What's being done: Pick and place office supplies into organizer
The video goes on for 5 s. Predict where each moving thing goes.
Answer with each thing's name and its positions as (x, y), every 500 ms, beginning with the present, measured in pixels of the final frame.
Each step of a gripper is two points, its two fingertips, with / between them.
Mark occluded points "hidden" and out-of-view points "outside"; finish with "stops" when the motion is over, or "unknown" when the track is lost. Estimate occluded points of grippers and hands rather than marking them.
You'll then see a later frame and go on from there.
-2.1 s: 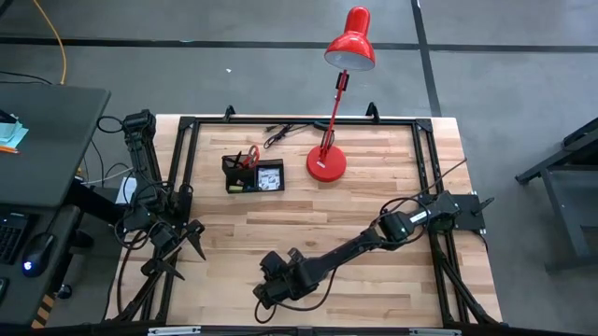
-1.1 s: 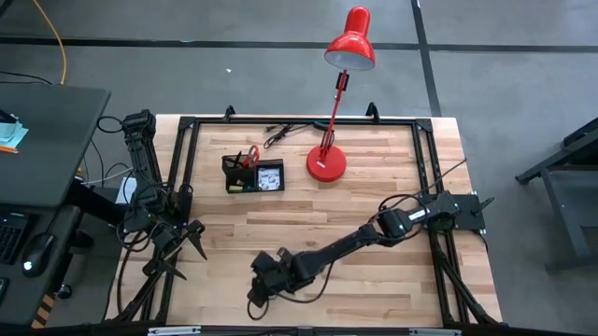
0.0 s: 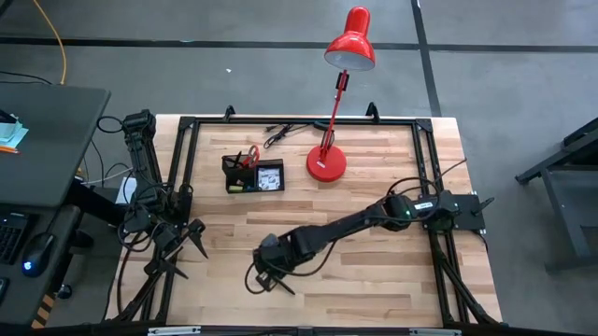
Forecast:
black pen: (280, 283) (280, 283) (280, 283) (275, 278) (275, 278) (275, 278) (273, 279) (265, 276) (250, 269) (235, 264) (221, 258)
robot's left gripper: (207, 260)/(188, 279) (207, 259)/(189, 278) (208, 259)/(190, 278) (210, 256)/(193, 276) (210, 256)/(193, 276) (210, 255)/(194, 275) (211, 254)/(196, 274) (211, 256)/(194, 275) (216, 243)/(204, 265) stops
robot's right gripper: (276, 272)/(277, 271) (260, 277)/(261, 277) (273, 273)/(278, 267) (282, 288)/(287, 279) (286, 291)/(290, 282) (289, 293)/(294, 285) (292, 290)/(292, 289) (284, 286)/(284, 286) (267, 280)/(267, 280) (253, 271)/(253, 271) (238, 264)/(238, 263)

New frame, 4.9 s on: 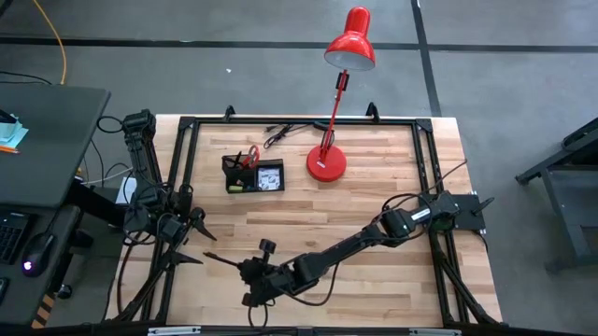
black pen: (222, 260) (218, 249) (217, 250) (216, 250) (216, 250) (216, 250) (221, 246) (225, 221) (224, 196) (224, 176) (224, 170)
robot's left gripper: (216, 241)/(203, 263) (216, 241)/(203, 262) (214, 243)/(207, 257) (212, 247)/(209, 252) (210, 248)/(209, 250) (210, 248)/(209, 249) (212, 244)/(211, 245) (217, 217)/(217, 218) (219, 196)/(219, 196) (218, 175)/(218, 175) (216, 162)/(216, 162)
robot's right gripper: (239, 267)/(239, 266) (233, 257)/(234, 257) (233, 258)/(233, 257) (231, 257)/(232, 257) (231, 258)/(231, 257) (232, 263)/(233, 260) (244, 269)/(246, 265) (269, 273)/(270, 269) stops

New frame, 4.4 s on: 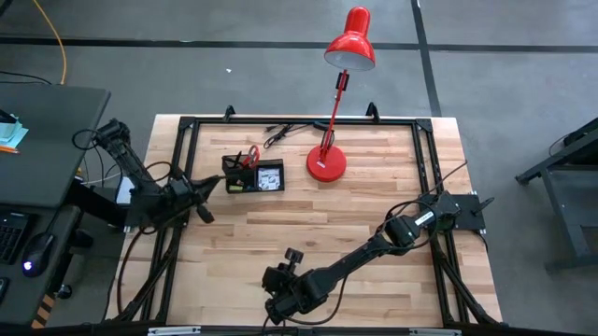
black pen: (224, 177) (224, 172) (224, 166) (225, 163) (229, 165) (233, 165) (237, 164) hidden (239, 164) stops
robot's left gripper: (219, 179)/(219, 179) (216, 162)/(216, 162) (216, 161)/(216, 162) (221, 167)/(221, 168) (222, 167)/(222, 167) (220, 160)/(220, 160) (229, 161)/(229, 161) (236, 165)/(236, 166) (232, 158)/(242, 166) (236, 168)/(241, 186) (235, 207)/(230, 230)
robot's right gripper: (270, 273)/(272, 270) (271, 273)/(272, 270) (271, 273)/(272, 270) (271, 272)/(272, 270) (271, 272)/(272, 269) (270, 272)/(271, 269) (270, 272)/(271, 270) (270, 272)/(271, 270) (271, 272)/(271, 270) (266, 272)/(268, 269) (243, 297)/(243, 294)

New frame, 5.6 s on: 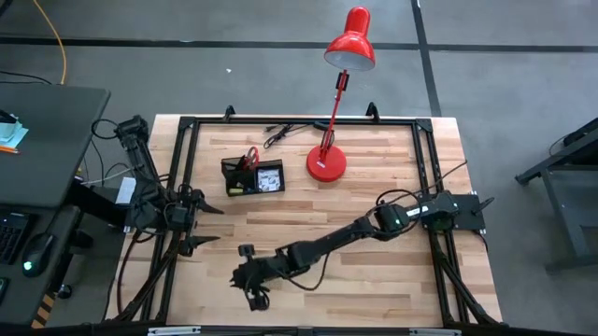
robot's left gripper: (224, 214)/(220, 237) (223, 212)/(220, 235) (223, 212)/(220, 235) (224, 212)/(220, 235) (224, 212)/(220, 235) (224, 211)/(221, 233) (226, 194)/(225, 217) (228, 189)/(227, 211) (228, 179)/(231, 199) (229, 177)/(233, 197) (228, 176)/(233, 193)
robot's right gripper: (232, 286)/(231, 283) (221, 272)/(221, 269) (254, 280)/(254, 276) (313, 239)/(313, 236) (346, 226)/(346, 223) (357, 218)/(357, 215) (364, 206)/(364, 203) (375, 196)/(376, 193) (381, 182)/(382, 179) stops

